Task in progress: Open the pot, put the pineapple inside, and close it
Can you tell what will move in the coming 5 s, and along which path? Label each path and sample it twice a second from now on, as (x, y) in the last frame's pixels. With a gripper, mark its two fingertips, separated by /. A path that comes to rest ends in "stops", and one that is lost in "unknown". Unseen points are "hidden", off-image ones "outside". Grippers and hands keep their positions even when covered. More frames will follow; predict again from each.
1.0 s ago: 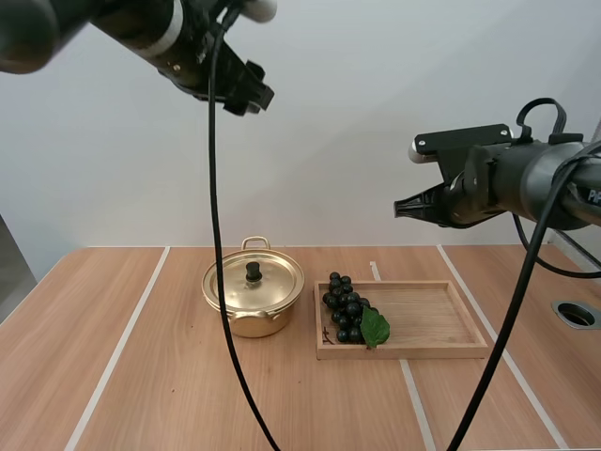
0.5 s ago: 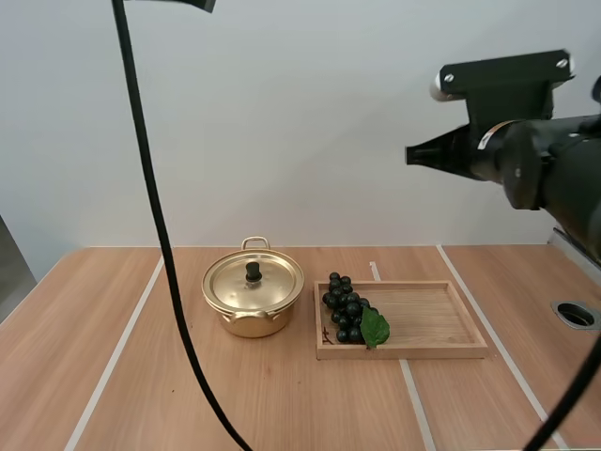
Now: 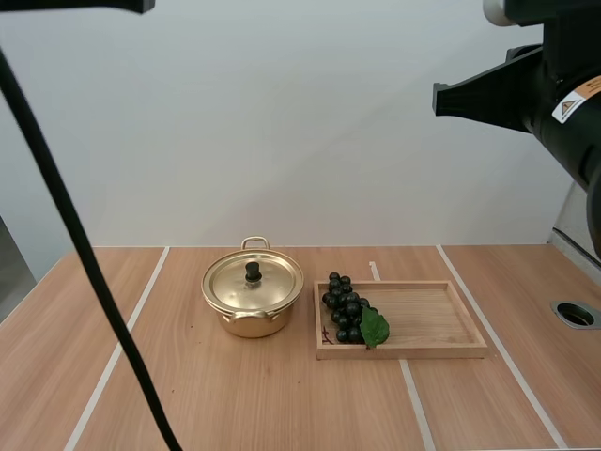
robot's left gripper: outside (78, 89)/(78, 89) (74, 166)/(74, 166) (136, 236)/(136, 236) (130, 261)/(130, 261) (141, 301)/(141, 301) (148, 324)/(148, 324) (146, 329)/(146, 329) (161, 342)/(161, 342) (161, 328)/(161, 328) (159, 326)/(159, 326)
robot's right gripper: (515, 60)/(515, 59) (495, 102)/(495, 102) (472, 161)/(472, 161) (468, 236)/(468, 236) (469, 219)/(469, 219) (447, 291)/(447, 291) (446, 335)/(447, 335) stops

